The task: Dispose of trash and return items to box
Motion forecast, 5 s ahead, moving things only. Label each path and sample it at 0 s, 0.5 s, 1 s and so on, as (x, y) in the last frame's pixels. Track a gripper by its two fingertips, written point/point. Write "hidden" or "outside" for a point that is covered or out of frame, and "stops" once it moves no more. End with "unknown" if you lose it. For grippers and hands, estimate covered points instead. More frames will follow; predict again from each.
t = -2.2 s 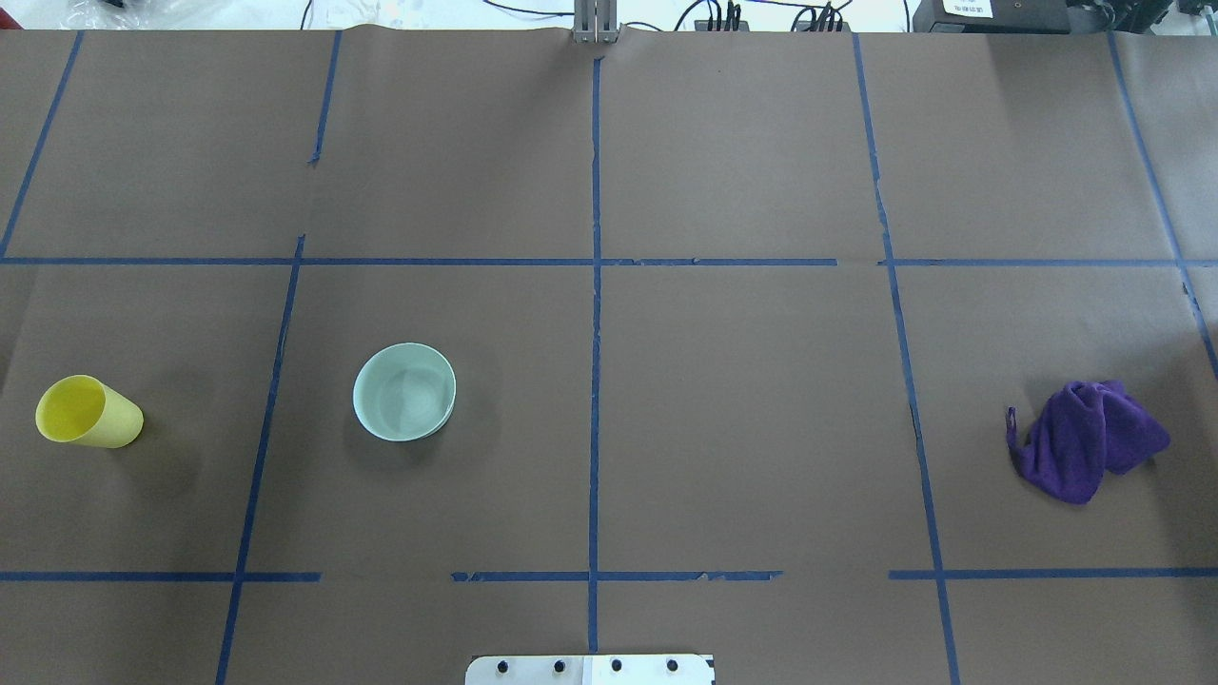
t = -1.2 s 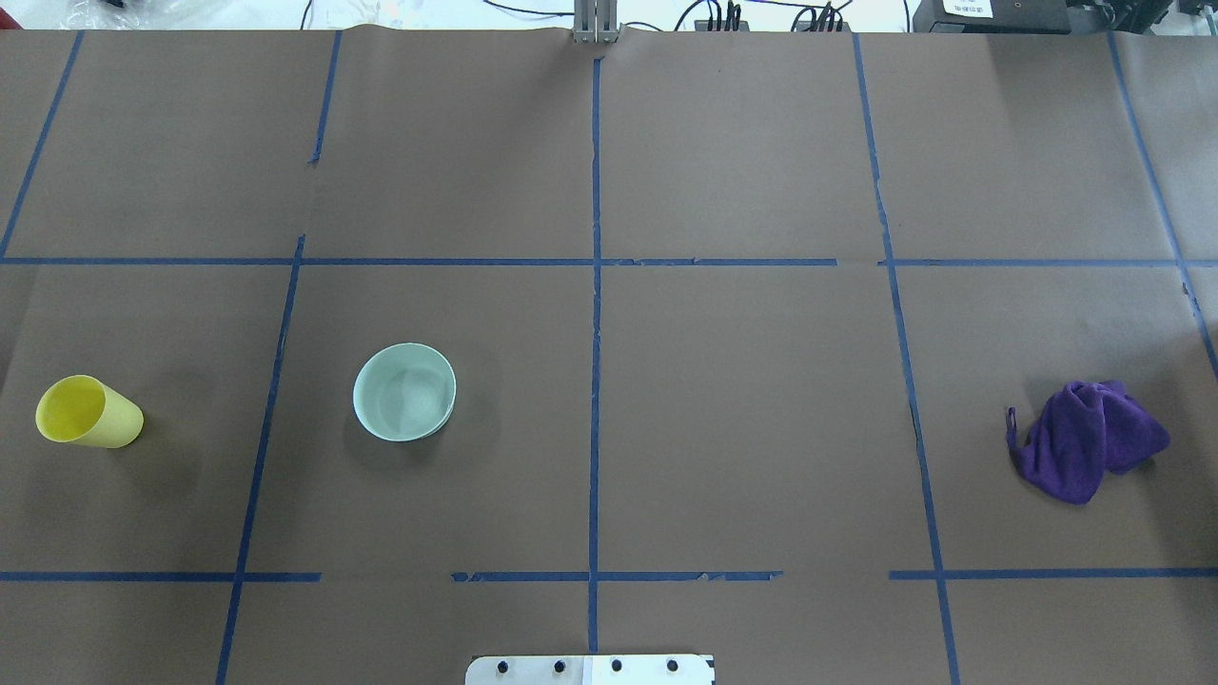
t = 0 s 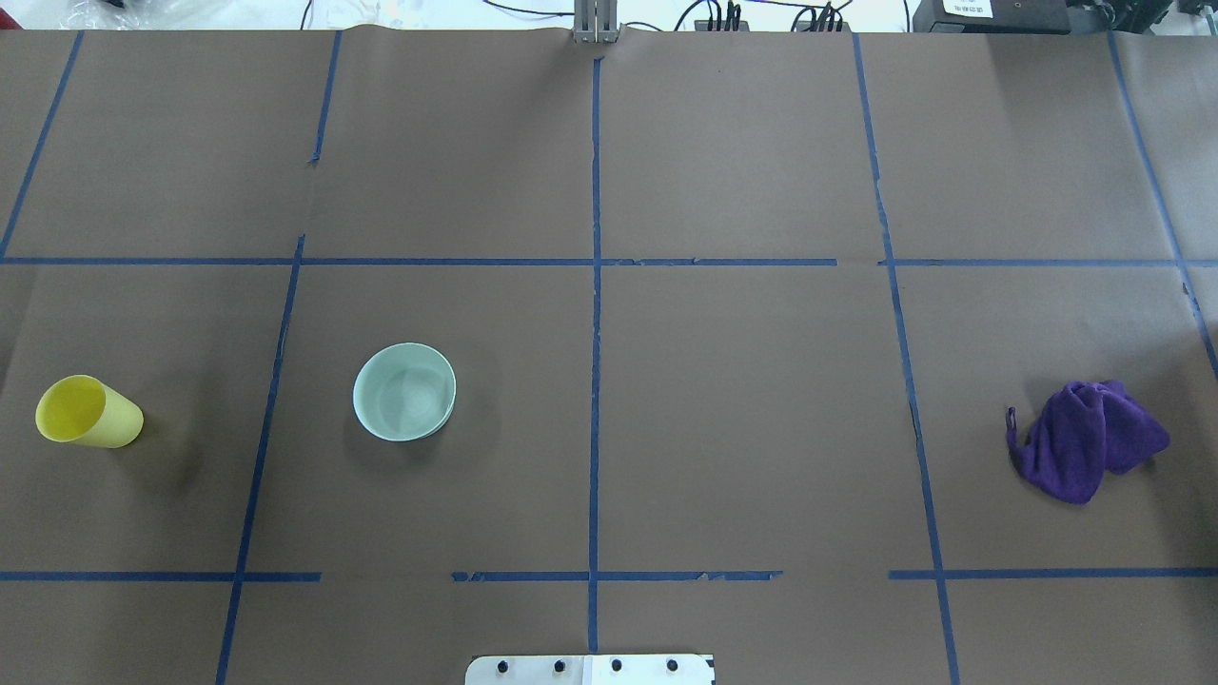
yellow cup: (89, 413) (89, 413) (89, 413) (93, 414) (95, 415) (95, 415) (95, 415) (58, 406) (6, 392) hidden hidden
left gripper: outside outside (52, 367)/(18, 363) (46, 396)/(14, 391) (53, 398)/(22, 394) (62, 405)/(34, 402) (68, 412)/(45, 410) (65, 409)/(48, 409) outside outside outside

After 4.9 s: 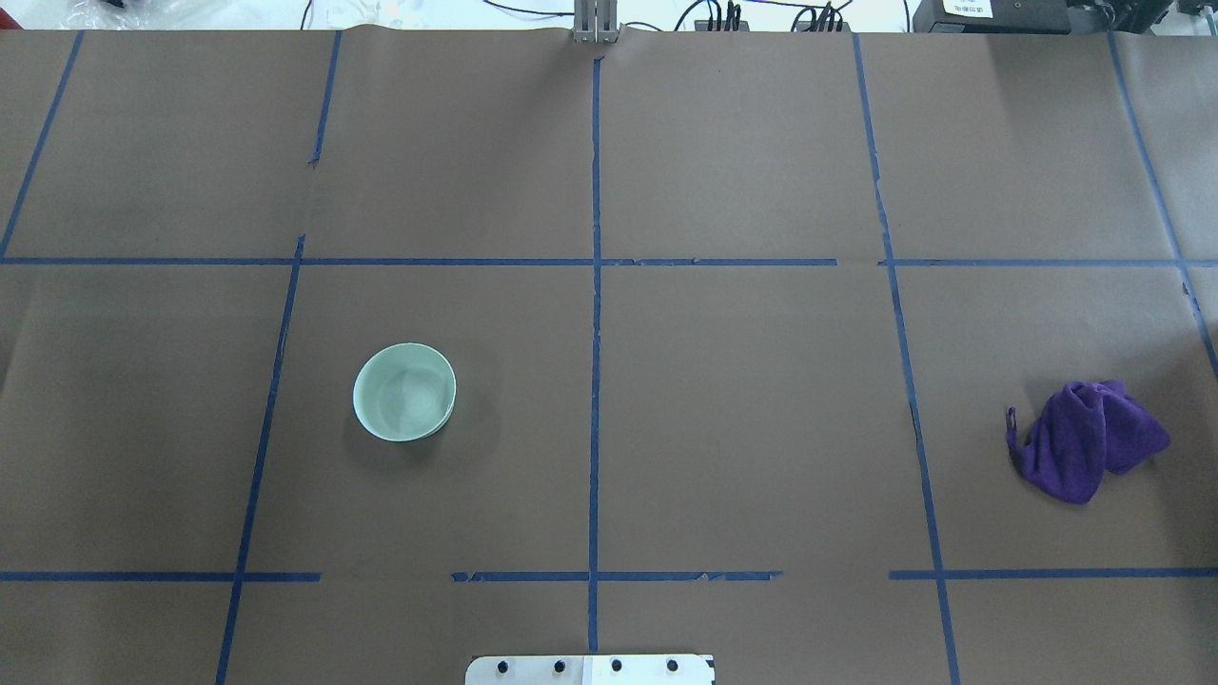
purple cloth: (1089, 440) (1089, 440) (1089, 440) (1089, 440) (1089, 440) (1089, 440) (1089, 440) (1089, 440) (1085, 428) (1080, 410) hidden
right gripper: outside outside outside outside outside (1184, 309)/(1204, 306) (1130, 357)/(1155, 351) (1091, 399)/(1120, 394) (1094, 405)/(1118, 400) (1121, 389)/(1134, 386) outside

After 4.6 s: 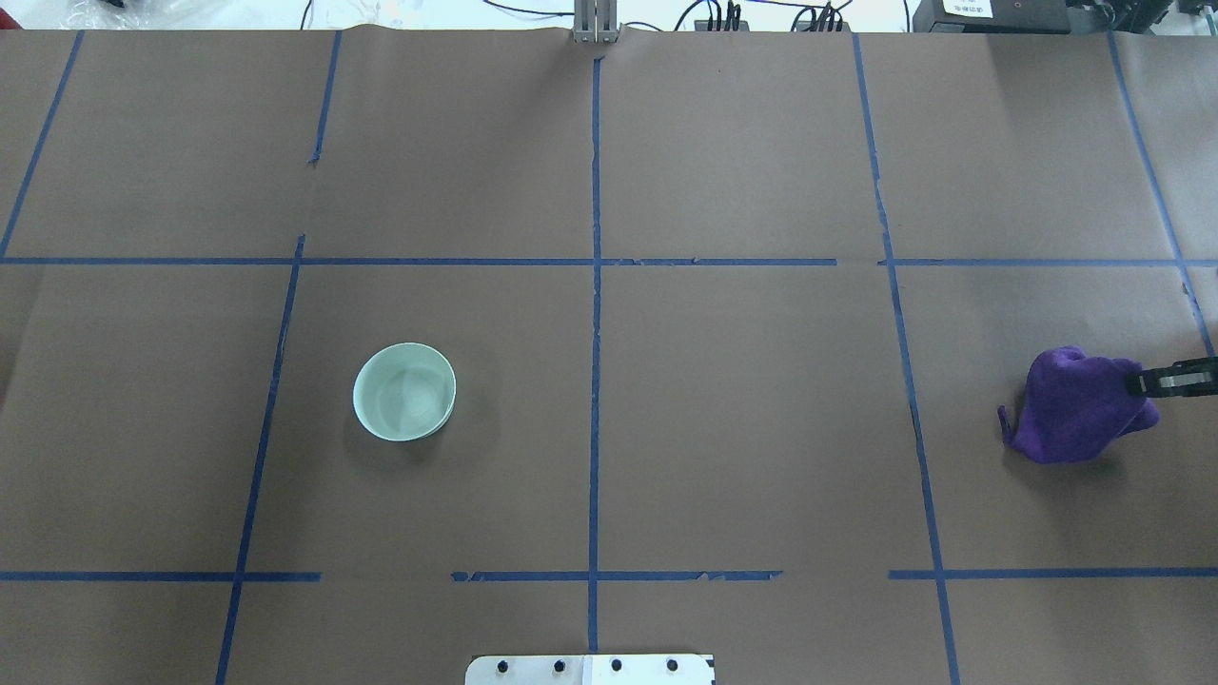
left gripper: outside outside outside outside outside outside outside (109, 200)/(82, 194) (285, 321)/(262, 311) (385, 384)/(361, 373) (395, 398)/(373, 390)

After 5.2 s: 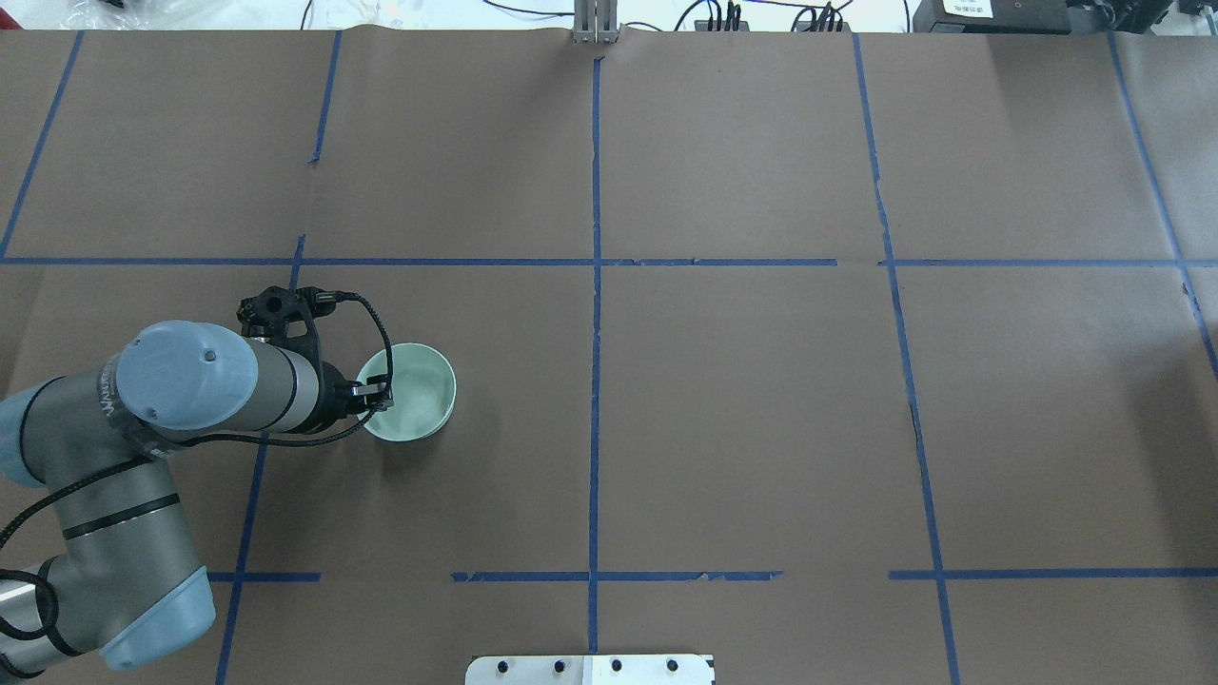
pale green bowl: (405, 392) (400, 380) (363, 322) hidden hidden hidden hidden hidden hidden hidden hidden
left gripper: (392, 400)/(371, 394) (382, 382)/(367, 382) (331, 316)/(318, 314) outside outside outside outside outside outside outside outside

